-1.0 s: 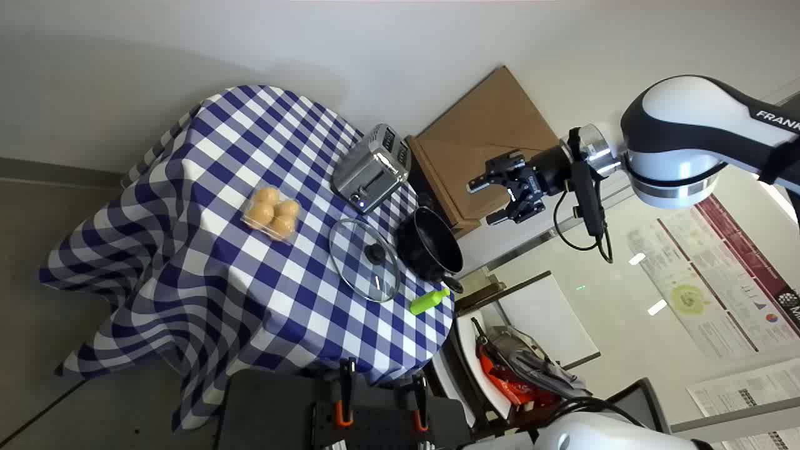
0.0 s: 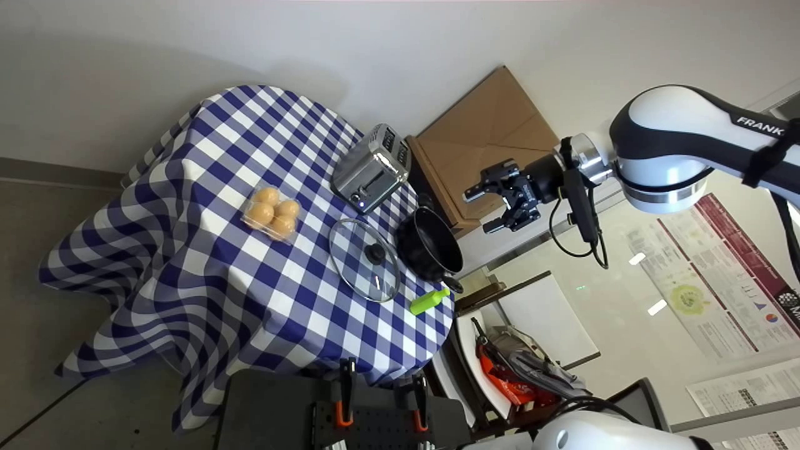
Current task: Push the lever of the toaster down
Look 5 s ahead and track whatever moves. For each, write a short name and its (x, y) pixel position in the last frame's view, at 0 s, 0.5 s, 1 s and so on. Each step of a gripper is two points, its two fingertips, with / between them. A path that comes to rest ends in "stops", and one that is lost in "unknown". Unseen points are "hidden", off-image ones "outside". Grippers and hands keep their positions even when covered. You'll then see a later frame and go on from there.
gripper: (484, 229)/(464, 201) (480, 229)/(462, 205) (463, 225)/(455, 217) (437, 227)/(436, 227) (409, 219)/(409, 219) (396, 199)/(395, 199) (391, 181)/(391, 181) (391, 176)/(391, 176) (389, 174)/(389, 174) (382, 176)/(381, 175) (372, 182)/(372, 182)

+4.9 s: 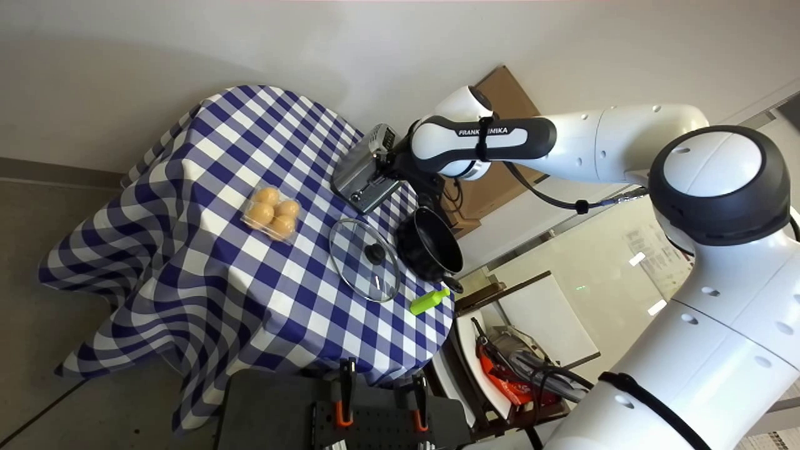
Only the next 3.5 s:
gripper: (375, 180)/(375, 180) (361, 190)/(361, 190) (361, 190)/(360, 190) (361, 191)/(360, 190) (360, 191)/(360, 191) (362, 193)/(360, 191) (377, 217)/(365, 202) (422, 229)/(403, 207)

